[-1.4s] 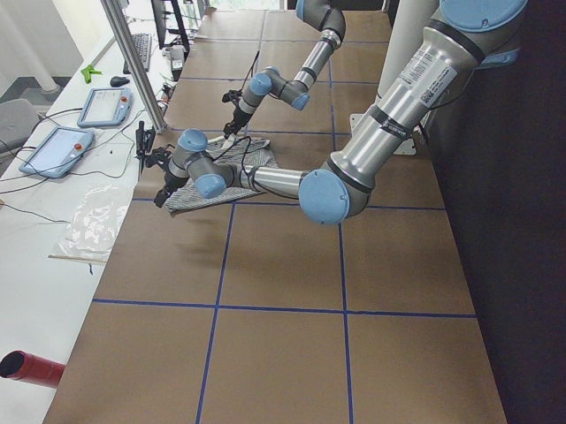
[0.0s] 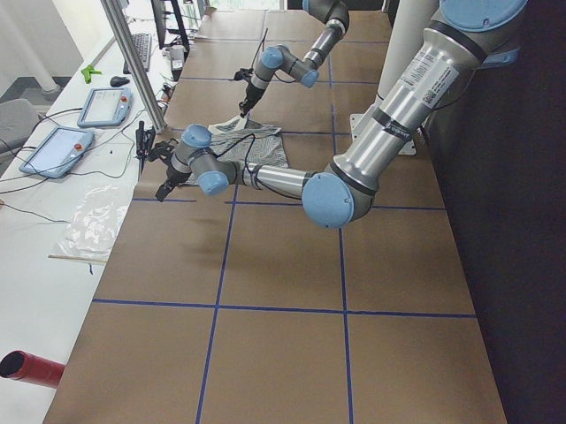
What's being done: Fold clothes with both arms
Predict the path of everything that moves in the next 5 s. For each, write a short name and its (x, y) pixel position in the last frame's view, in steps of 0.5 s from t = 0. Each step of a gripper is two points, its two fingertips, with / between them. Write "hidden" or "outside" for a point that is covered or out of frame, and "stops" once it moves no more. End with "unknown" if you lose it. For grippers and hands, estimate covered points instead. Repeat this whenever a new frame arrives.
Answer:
striped polo shirt: (241, 151) (246, 145) (251, 138) (256, 132) stops
robot's left gripper: (160, 200)/(175, 186) (161, 197)/(176, 183) (162, 197)/(177, 183) (163, 197)/(178, 183) (165, 197)/(180, 183) (168, 198)/(182, 183) (169, 199)/(184, 184) stops
robot's right gripper: (242, 117)/(243, 116) (266, 106)/(266, 105) (270, 103)/(271, 103) (274, 98)/(277, 92) (289, 103)/(292, 92) (299, 113)/(296, 101) (301, 121)/(297, 111) (302, 121)/(299, 114) (302, 119)/(300, 115) (300, 115)/(300, 115) (303, 107)/(303, 107)

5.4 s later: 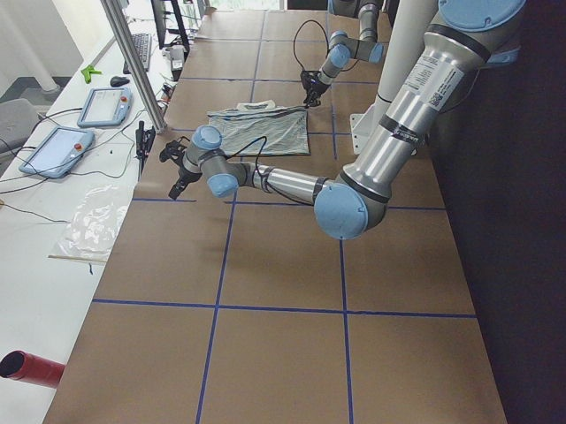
robot's right gripper: (307, 109)/(305, 103) (300, 109)/(297, 95) (292, 115)/(290, 100) (292, 114)/(289, 100) (290, 111)/(287, 95) (286, 104)/(283, 89) (282, 101)/(280, 86) (273, 110)/(271, 95) (270, 118)/(268, 103) (270, 115)/(267, 100) (262, 104)/(259, 89)

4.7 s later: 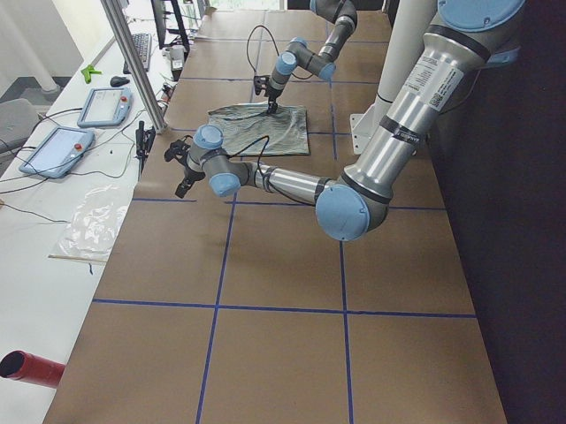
robot's left gripper: (181, 196)/(195, 180) (181, 196)/(195, 180) (182, 196)/(196, 180) (181, 188)/(196, 173) (181, 179)/(196, 163) (182, 176)/(197, 160) (182, 173)/(197, 158) (183, 170)/(199, 155) (199, 162)/(211, 144) (242, 148)/(248, 128) (288, 140)/(285, 121)
robot's right gripper: (267, 112)/(265, 96) (260, 98)/(256, 83) (254, 92)/(252, 77) (242, 101)/(241, 86) (237, 108)/(236, 93) (234, 113)/(234, 98) (234, 113)/(234, 98) (226, 101)/(225, 86) (224, 92)/(224, 78) (243, 76)/(245, 69) (264, 69)/(271, 68)

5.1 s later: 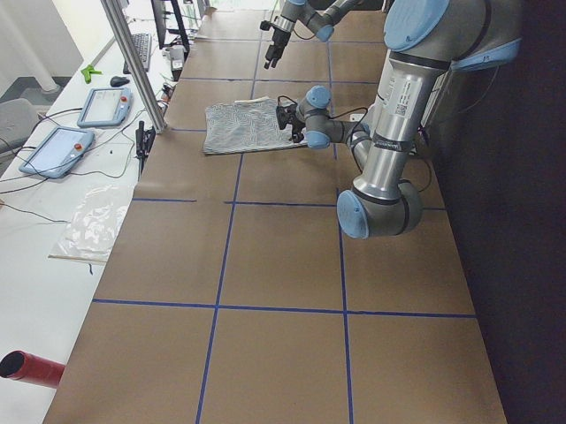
robot's left gripper: (296, 140)/(292, 123) (310, 141)/(306, 132) (311, 144)/(308, 136) (311, 145)/(307, 136) (310, 146)/(306, 137) (309, 145)/(306, 139) (307, 142)/(307, 141) (307, 140)/(307, 140) stops
robot's right gripper: (267, 70)/(273, 69) (268, 71)/(275, 70) (268, 71)/(275, 70) (268, 71)/(275, 70) (268, 71)/(275, 70) (269, 71)/(276, 70) (269, 72)/(276, 71) (278, 85)/(286, 83) (291, 101)/(299, 96) (289, 109)/(296, 103) (287, 110)/(294, 104)

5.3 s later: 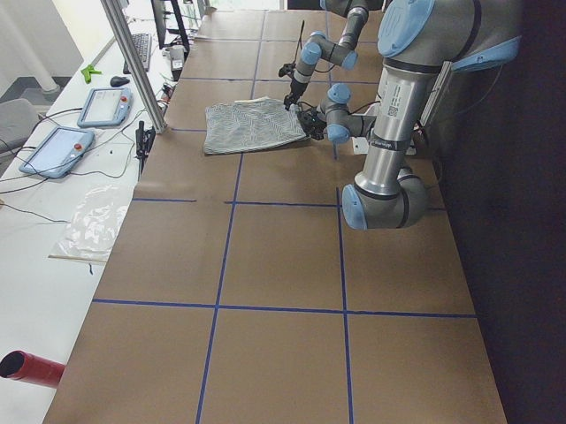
striped polo shirt: (254, 126) (254, 126) (254, 126) (257, 127) (265, 129) (273, 130) stops
robot's left gripper: (307, 136)/(307, 135) (307, 136)/(307, 135) (307, 134)/(307, 134) (310, 119)/(310, 119) (322, 100)/(322, 99) (312, 101)/(312, 101) (282, 108)/(282, 108) (267, 120)/(267, 119) (256, 130)/(256, 129) (248, 142)/(248, 142) (244, 146)/(244, 139)
robot's right gripper: (287, 110)/(294, 104) (287, 110)/(292, 106) (289, 109)/(290, 109) (291, 103)/(291, 102) (310, 86)/(310, 86) (311, 88)/(312, 88) (290, 93)/(290, 92) (267, 103)/(267, 103) (256, 109)/(256, 109) (254, 112)/(254, 112) (252, 112)/(255, 111)

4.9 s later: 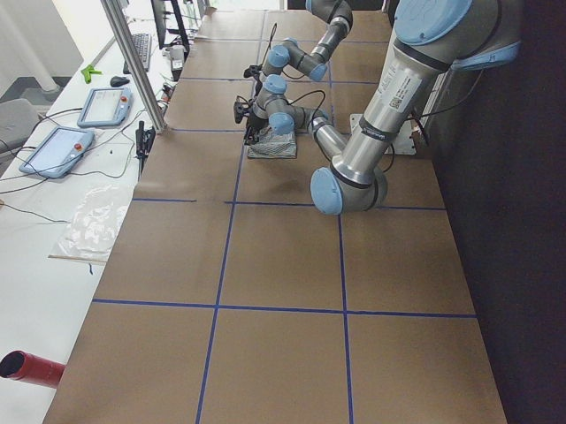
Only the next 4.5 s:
robot's left gripper: (246, 143)/(246, 142) (235, 153)/(239, 137) (233, 155)/(238, 138) (233, 154)/(238, 136) (234, 152)/(239, 134) (235, 151)/(239, 133) (241, 151)/(244, 133) (248, 152)/(249, 136) (246, 162)/(247, 147) (241, 172)/(244, 158)
robot's right gripper: (253, 112)/(254, 112) (249, 112)/(256, 106) (262, 118)/(267, 107) (271, 125)/(272, 111) (263, 125)/(263, 110) (239, 117)/(241, 102) (225, 105)/(228, 91) (226, 101)/(229, 88) stops

